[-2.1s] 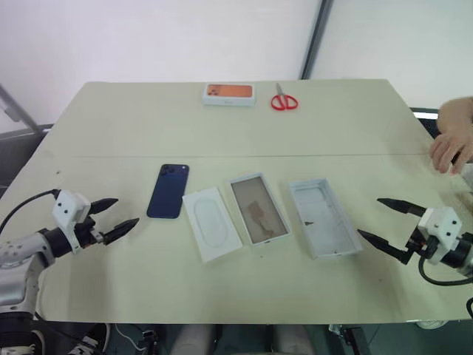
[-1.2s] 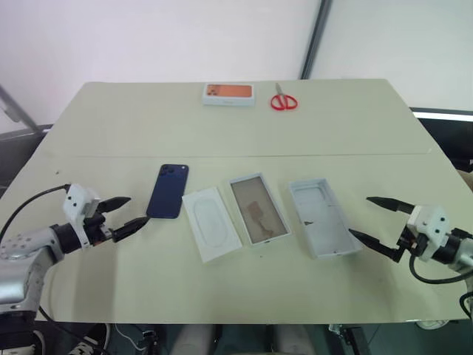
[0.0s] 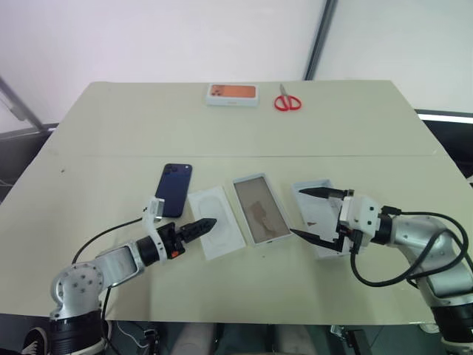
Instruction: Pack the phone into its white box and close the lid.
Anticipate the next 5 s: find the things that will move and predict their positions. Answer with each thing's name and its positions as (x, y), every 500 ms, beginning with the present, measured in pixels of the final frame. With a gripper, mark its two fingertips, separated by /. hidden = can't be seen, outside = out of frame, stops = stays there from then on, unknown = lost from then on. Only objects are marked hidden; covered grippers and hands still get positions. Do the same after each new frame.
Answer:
dark blue phone: (172, 190) (171, 190) (169, 191) (168, 191) (168, 191) (166, 191) (164, 191) stops
white insert tray: (217, 222) (220, 220) (207, 198) (204, 183) (210, 179) (225, 187) (240, 196) (242, 200) stops
white box base with brown interior: (262, 209) (262, 209) (261, 209) (253, 205) (248, 203) (246, 204) stops
white box lid: (327, 219) (327, 219) (325, 218) (324, 217) (323, 217) (323, 217) (321, 216) (321, 216) stops
left gripper: (212, 224)/(217, 220) (205, 230)/(208, 227) (191, 207)/(195, 204) (188, 193)/(192, 190) (194, 189)/(198, 185) (208, 194)/(212, 191) (222, 201)/(226, 199) (225, 193)/(230, 189) (203, 173)/(215, 172) (179, 161)/(193, 165) (180, 166)/(189, 169)
right gripper: (299, 191)/(290, 229) (299, 190)/(290, 228) (275, 220)/(275, 246) (254, 230)/(254, 238) (244, 219)/(241, 239) (266, 201)/(260, 232) (297, 189)/(288, 219) (296, 190)/(285, 220) (267, 188)/(262, 204) (239, 191)/(238, 193) (235, 197)/(235, 199)

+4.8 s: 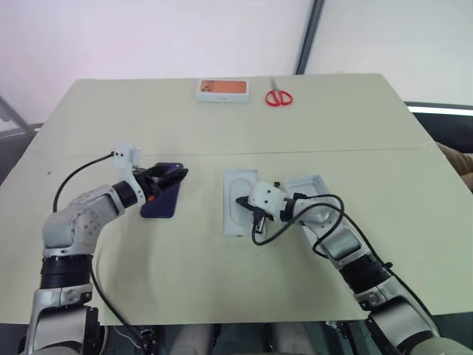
dark blue phone: (163, 191) (161, 191) (159, 191) (151, 194) (151, 194) (151, 194) (166, 193) (174, 192) (179, 191) (182, 184) (178, 183)
white box base with brown interior: (243, 203) (242, 203) (240, 203) (234, 204) (234, 204) (234, 204) (240, 204) (245, 204) stops
white box lid: (319, 214) (318, 213) (317, 213) (309, 211) (309, 211) (309, 211) (315, 213) (319, 214) (321, 215) (318, 214) (315, 213)
left gripper: (179, 167)/(188, 170) (181, 165)/(190, 166) (175, 169)/(182, 170) (158, 179)/(163, 178) (147, 185)/(152, 183) (137, 191)/(141, 188) (153, 193)/(158, 188) (163, 192)/(168, 188) (173, 194)/(179, 190) (186, 197)/(193, 194) (186, 200)/(193, 196)
right gripper: (236, 199)/(236, 201) (234, 195)/(233, 197) (232, 181)/(231, 183) (205, 166)/(205, 169) (193, 177)/(192, 180) (180, 189)/(180, 192) (183, 193)/(183, 196) (190, 193)/(190, 196) (194, 194)/(194, 197) stops

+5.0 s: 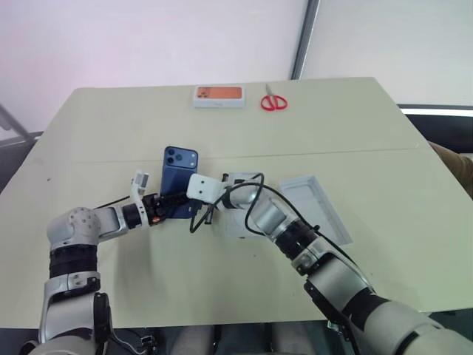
dark blue phone: (178, 183) (177, 186) (176, 184) (174, 181) (178, 172) (215, 178) (235, 188) (227, 184) (204, 175) (201, 175) (201, 170)
white insert tray: (245, 205) (245, 205) (246, 205) (247, 204) (248, 204) (252, 204) (253, 204) (254, 204) (255, 205) (255, 205) (242, 208)
white box base with brown interior: (245, 206) (245, 206) (246, 205) (247, 205) (248, 205) (252, 205) (253, 205) (254, 205) (255, 206) (255, 205) (243, 208)
left gripper: (186, 200)/(193, 196) (185, 197)/(191, 193) (181, 199)/(187, 195) (177, 200)/(183, 197) (183, 192)/(188, 188) (221, 198)/(226, 194) (240, 208)/(246, 204) (234, 204)/(239, 200) (211, 195)/(216, 191) (209, 194)/(213, 190) (209, 190)/(213, 186)
right gripper: (192, 197)/(192, 200) (192, 197)/(192, 200) (193, 196)/(192, 200) (194, 195)/(192, 200) (216, 181)/(207, 200) (273, 181)/(262, 211) (294, 184)/(283, 214) (284, 194)/(274, 222) (254, 218)/(250, 240) (247, 226)/(246, 239) (234, 231)/(233, 241)

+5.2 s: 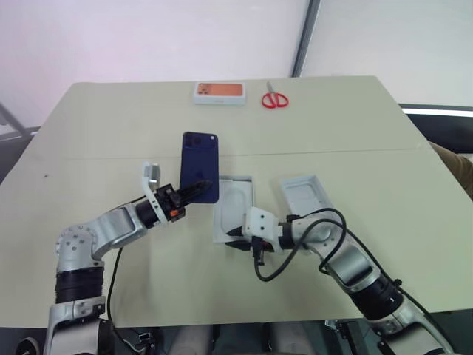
dark blue phone: (200, 167) (198, 167) (199, 170) (216, 201) (223, 204) (225, 208) (222, 207) (226, 208) (229, 209) (232, 212) (233, 212)
left gripper: (208, 187)/(212, 183) (207, 187)/(212, 183) (208, 190)/(212, 186) (223, 220)/(227, 216) (232, 221)/(237, 217) (237, 220)/(243, 215) (234, 224)/(241, 219) (233, 228)/(239, 224) (222, 223)/(229, 220) (209, 219)/(216, 216) (195, 205)/(200, 203)
right gripper: (226, 233)/(225, 243) (230, 225)/(227, 242) (236, 213)/(231, 238) (273, 204)/(267, 231) (271, 202)/(264, 228) (267, 201)/(260, 227) (264, 201)/(256, 226) (263, 198)/(255, 223) (262, 197)/(254, 222) (261, 198)/(255, 220) (260, 203)/(257, 212)

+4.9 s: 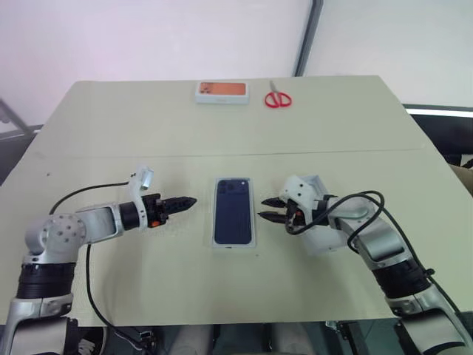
dark blue phone: (233, 212) (234, 212) (262, 209) (285, 206) (290, 206) (287, 206) (287, 206) (289, 206) stops
white box base with brown interior: (234, 212) (234, 212) (263, 210) (285, 208) (290, 209) (288, 208) (288, 208) (290, 208) stops
white box lid: (319, 214) (319, 214) (337, 218) (357, 220) (363, 221) (360, 220) (359, 219) (361, 220) (363, 221) (372, 224) (374, 224)
left gripper: (191, 203)/(197, 200) (211, 212)/(212, 214) (240, 210)/(240, 212) (262, 206)/(262, 208) (268, 205)/(268, 207) (266, 206)/(266, 208) (265, 205)/(265, 207) (265, 203)/(265, 205) (266, 201)/(266, 203) (243, 191)/(244, 193) (227, 184)/(230, 194)
right gripper: (261, 203)/(257, 214) (256, 205)/(256, 207) (280, 200)/(279, 203) (303, 200)/(302, 203) (309, 202)/(308, 204) (305, 195)/(304, 197) (304, 191)/(303, 193) (307, 192)/(306, 195) (310, 194)/(310, 196) (319, 214)/(319, 216) (337, 218)/(326, 224)

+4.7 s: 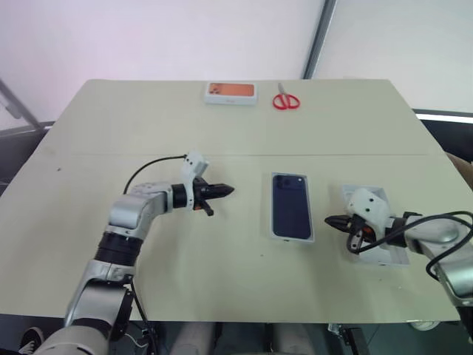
white box lid: (375, 225) (373, 224) (371, 222) (370, 221) (368, 221) (359, 204) (330, 163) (281, 144) (245, 167) (251, 180) (258, 192)
left gripper: (234, 188)/(234, 189) (222, 182)/(227, 197) (217, 181)/(226, 204) (222, 184)/(232, 207) (221, 183)/(233, 205) (220, 182)/(233, 203) (217, 178)/(230, 198) (212, 169)/(225, 187) (213, 167)/(226, 184) (231, 176)/(239, 185) (249, 185)/(251, 187)
right gripper: (325, 219)/(324, 221) (345, 218)/(327, 227) (359, 217)/(330, 226) (360, 221)/(329, 224) (353, 228)/(330, 230) (343, 214)/(333, 214) (319, 174)/(311, 173) (278, 157)/(269, 153) (246, 183)/(238, 178) (251, 190)/(244, 185) (257, 197)/(250, 192)

